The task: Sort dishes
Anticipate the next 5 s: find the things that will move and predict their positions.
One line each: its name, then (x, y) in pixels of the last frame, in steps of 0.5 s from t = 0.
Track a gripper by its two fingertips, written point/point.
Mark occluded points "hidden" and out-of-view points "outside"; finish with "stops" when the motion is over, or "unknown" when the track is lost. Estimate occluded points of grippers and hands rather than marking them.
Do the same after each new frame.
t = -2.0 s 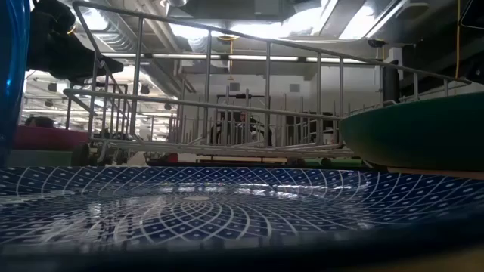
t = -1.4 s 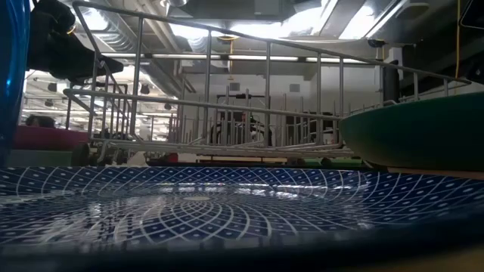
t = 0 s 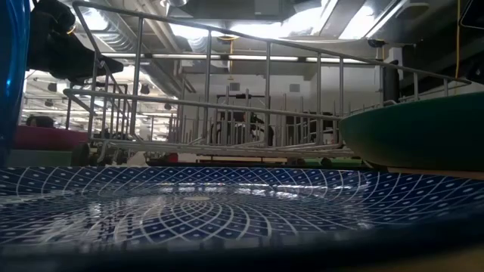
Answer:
robot's right gripper: outside outside outside (478, 21)/(475, 28) (477, 21)/(474, 28) (416, 42)/(416, 46) (401, 26)/(401, 31) (395, 25)/(395, 30) (391, 14)/(390, 19) outside outside

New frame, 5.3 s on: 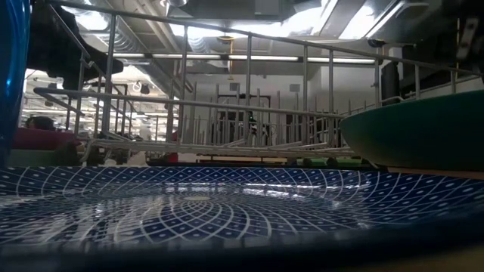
robot's left gripper: (123, 69)/(122, 67) (123, 69)/(122, 67) (123, 69)/(122, 67) (123, 69)/(122, 67) (123, 69)/(122, 67) (123, 69)/(122, 67) (123, 69)/(122, 67) (123, 69)/(122, 67) (124, 50)/(124, 48) (123, 32)/(123, 29) (123, 31)/(123, 29)

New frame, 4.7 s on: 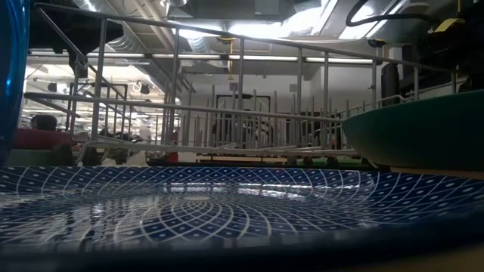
wire dish rack: (236, 104) (236, 104) (234, 104) (233, 103) (233, 94) (235, 96) (237, 98) stops
green bowl: (434, 132) (434, 132) (434, 127) (435, 125) (435, 125) (437, 125) (440, 124) stops
robot's left gripper: (123, 32)/(123, 29) (123, 31)/(123, 28) (123, 31)/(123, 29) (123, 31)/(123, 29) (123, 31)/(123, 29) (123, 31)/(123, 29) (123, 33)/(123, 30) (124, 37)/(123, 35) (124, 37)/(123, 35) (124, 37)/(123, 35) outside

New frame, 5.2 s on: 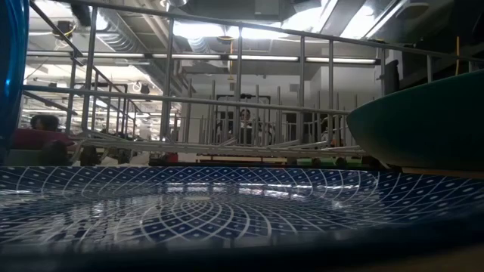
green bowl: (442, 124) (442, 124) (442, 124) (442, 123) (444, 123) (441, 112) (432, 90) (428, 91) (433, 101) stops

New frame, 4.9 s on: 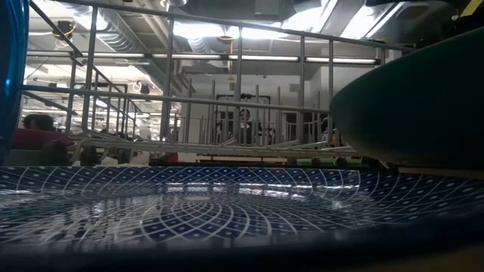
green bowl: (433, 104) (433, 104) (433, 104) (433, 104) (435, 96) (436, 82) (436, 74) stops

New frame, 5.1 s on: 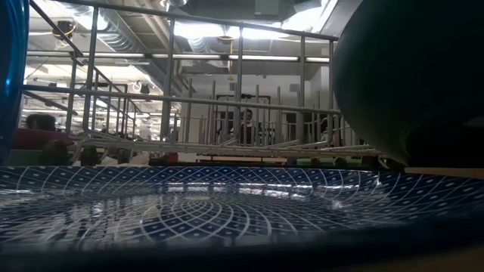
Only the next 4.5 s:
green bowl: (435, 70) (435, 70) (435, 70) (430, 69) (423, 67) (423, 66) (420, 66) (419, 67) (420, 70) (422, 76)
robot's left gripper: outside outside outside outside outside outside outside (403, 14)/(379, 31) (425, 33)/(409, 50) (415, 48)/(413, 50)

